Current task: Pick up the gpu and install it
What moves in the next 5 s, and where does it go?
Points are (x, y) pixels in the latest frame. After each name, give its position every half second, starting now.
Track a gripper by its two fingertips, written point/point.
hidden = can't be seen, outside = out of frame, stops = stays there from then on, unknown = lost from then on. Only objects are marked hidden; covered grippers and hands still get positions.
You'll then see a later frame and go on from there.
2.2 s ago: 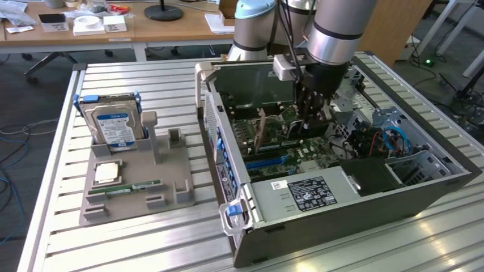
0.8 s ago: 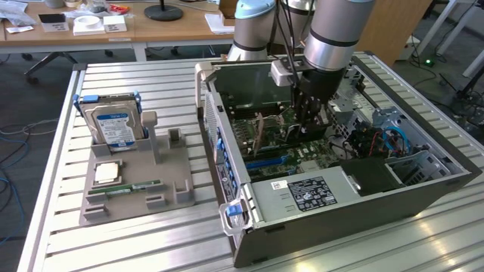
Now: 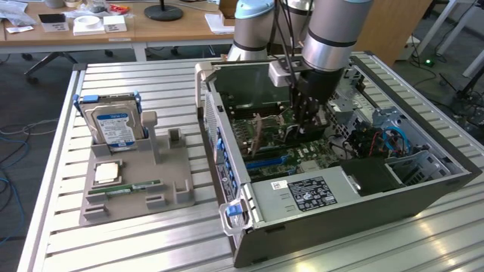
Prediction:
black graphics card: (304, 133) (303, 134) (302, 134) (301, 134) (300, 134) (299, 135) (297, 136) (295, 136) stops
gripper: (294, 131)/(296, 137) (292, 132)/(295, 137) (291, 132)/(294, 138) (291, 132)/(294, 138) (291, 132)/(293, 138) (289, 133)/(292, 139) (286, 133)/(289, 139) (284, 134)/(287, 139) stops

